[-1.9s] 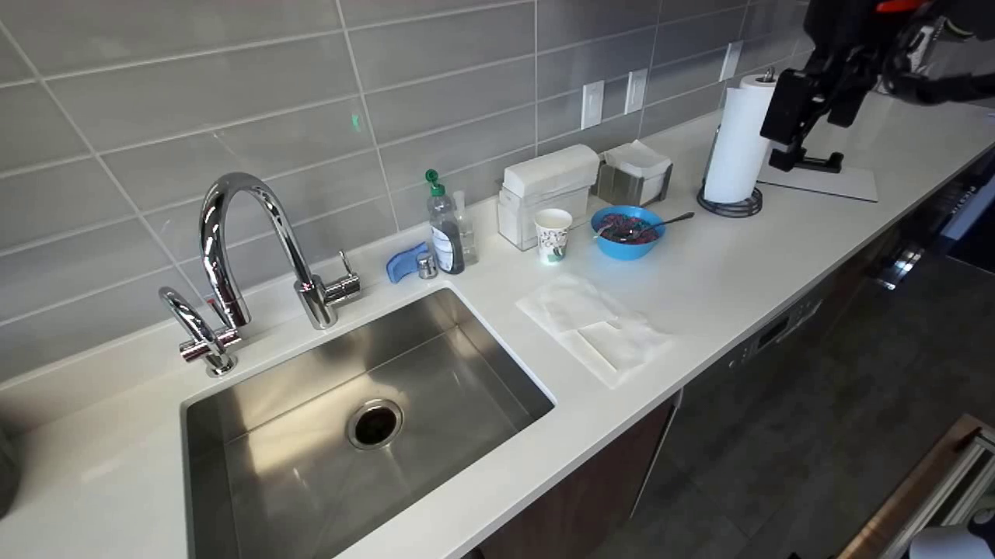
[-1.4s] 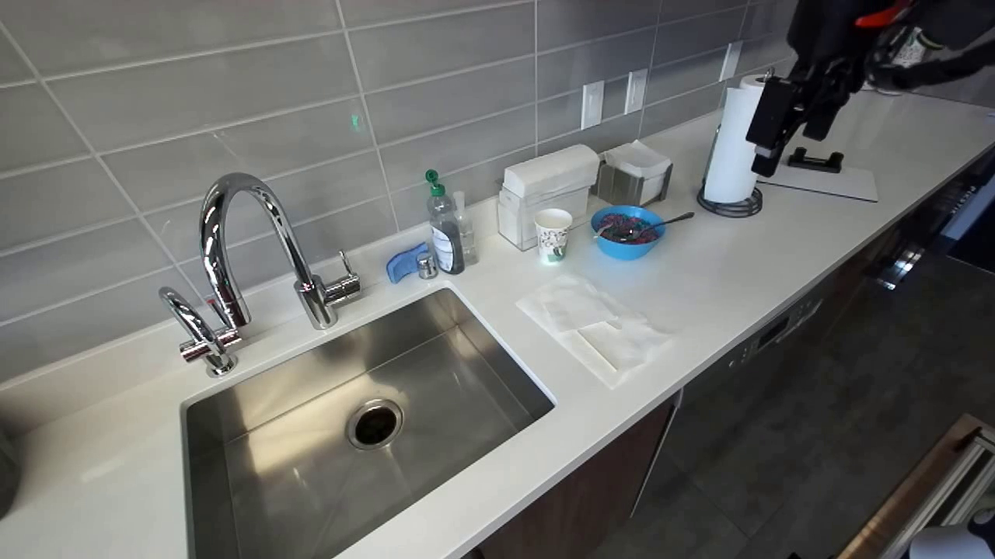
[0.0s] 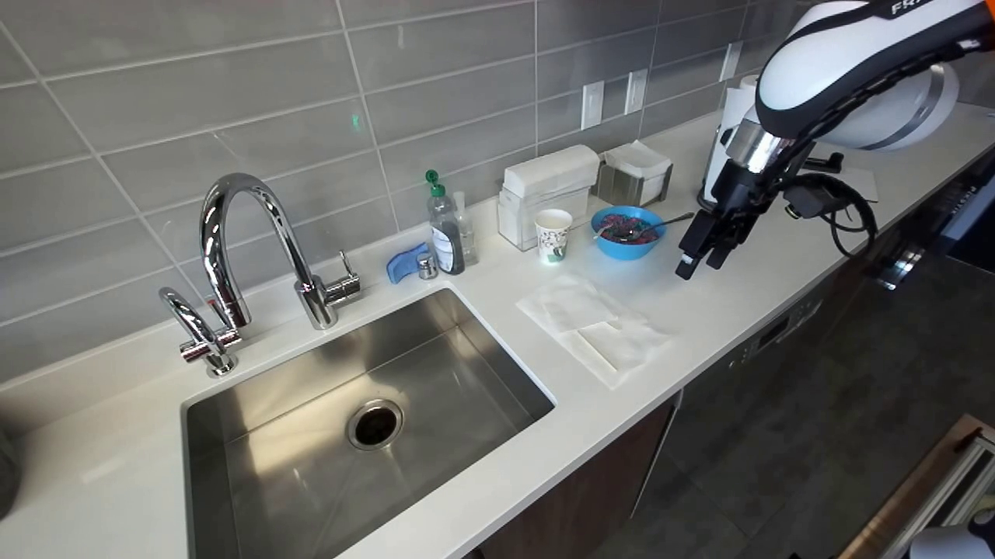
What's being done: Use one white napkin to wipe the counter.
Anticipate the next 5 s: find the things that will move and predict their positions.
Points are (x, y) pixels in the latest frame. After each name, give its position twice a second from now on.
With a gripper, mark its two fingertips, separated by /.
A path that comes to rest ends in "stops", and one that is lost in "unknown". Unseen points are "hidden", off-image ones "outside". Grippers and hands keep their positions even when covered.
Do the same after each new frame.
large white paper napkin: (595, 329) (595, 329) (595, 329) (595, 329) (595, 329) (595, 329) (595, 329) (596, 329) (598, 320) (600, 312) (606, 301)
thin pale stick: (592, 345) (592, 345) (592, 345) (592, 345) (592, 345) (592, 345) (592, 345) (593, 344) (602, 339) (611, 333) (623, 324)
gripper: (711, 266)/(684, 277) (700, 274)/(669, 280) (683, 298)/(651, 299) (684, 313)/(652, 313) (681, 325)/(648, 322) (681, 334)/(647, 329) (672, 335)/(649, 331) (664, 343)/(646, 339) (654, 338)/(653, 338) (650, 314)/(649, 314) (653, 285)/(653, 285)

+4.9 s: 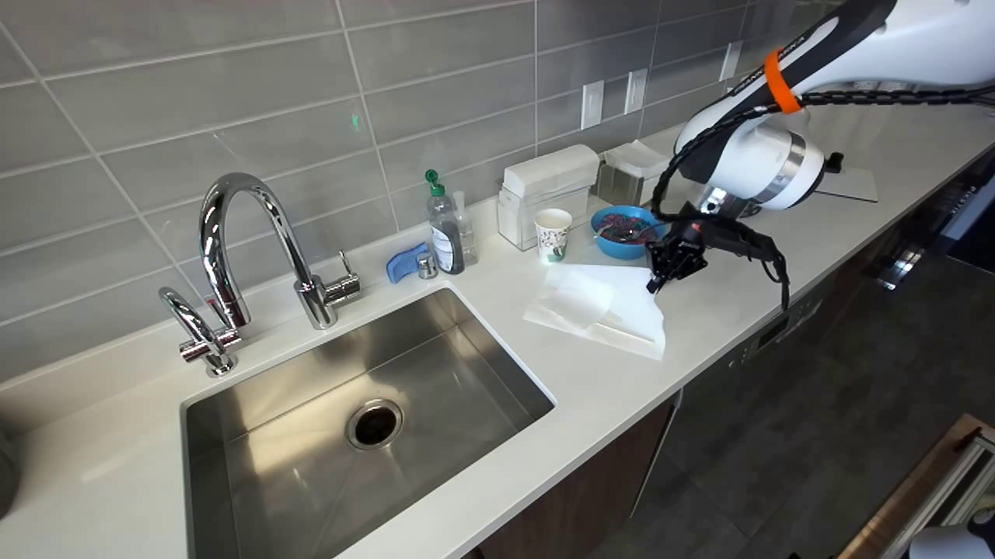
large white paper napkin: (602, 306) (617, 289) (628, 271) (633, 255) (641, 239) (656, 225) (679, 223) (703, 220) (720, 219) (729, 220) (738, 220)
small square white napkin: (578, 300) (593, 291) (604, 299) (615, 303) stops
thin pale stick: (617, 329) (640, 311) (656, 313) (667, 310) (674, 310) (678, 307) stops
gripper: (652, 292)/(651, 292) (658, 267)/(657, 267) (660, 246)/(660, 246) (664, 226)/(663, 226) (667, 206)/(667, 206) (689, 189)/(689, 189) (710, 174)/(709, 174) (752, 185)/(752, 184) (760, 184)/(760, 184) (804, 189)/(803, 189) (790, 195)/(789, 194)

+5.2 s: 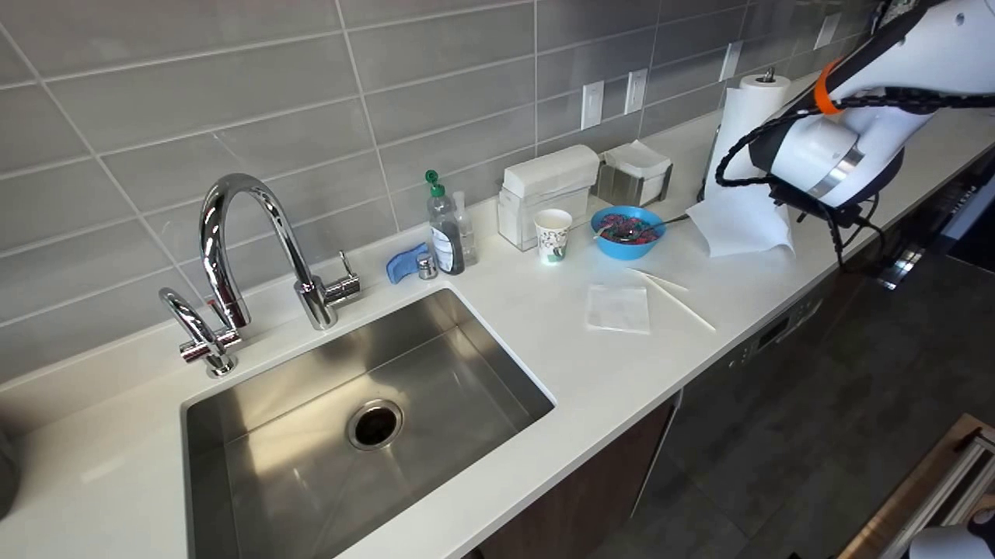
large white paper napkin: (742, 220) (728, 230) (728, 234) (728, 235) (728, 236) (728, 236) (728, 237) (728, 238) (726, 241) (722, 250) (720, 255)
gripper: (777, 201)/(777, 201) (778, 214)/(761, 207) (797, 185)/(756, 177) (778, 183)/(737, 184) (757, 197)/(720, 203) (745, 203)/(714, 216) (742, 217)/(715, 231) (734, 230)/(714, 241) (729, 232)/(723, 236) (729, 243)/(728, 243) (716, 246)/(716, 246)

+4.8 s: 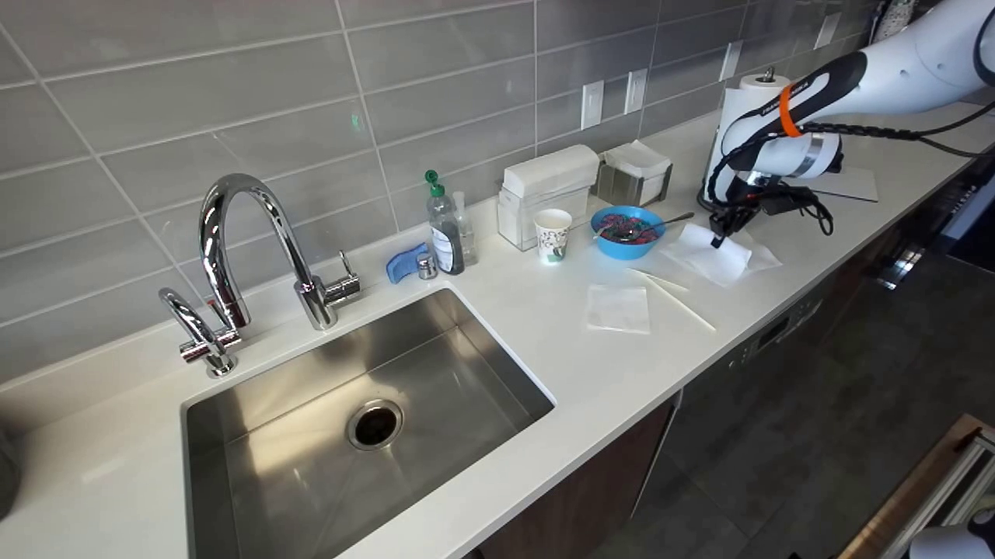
large white paper napkin: (720, 255) (716, 259) (700, 266) (695, 271) (726, 281) (723, 284) (719, 287) (720, 287) (734, 275) (749, 263) (759, 248)
gripper: (717, 246)/(717, 246) (719, 249)/(719, 249) (695, 258)/(694, 258) (675, 271)/(675, 271) (717, 275)/(716, 275) (701, 262)/(700, 262) (676, 283)/(676, 283) (711, 284)/(711, 284) (717, 267)/(717, 267) (748, 249)/(748, 249) (759, 237)/(758, 237)

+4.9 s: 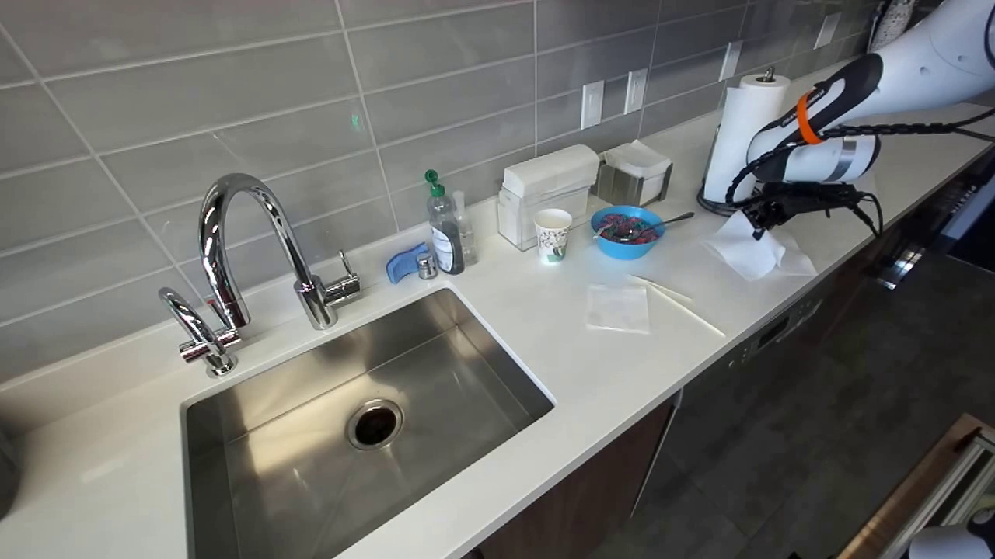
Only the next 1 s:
gripper: (758, 238)/(758, 238) (761, 233)/(744, 235) (781, 210)/(744, 213)

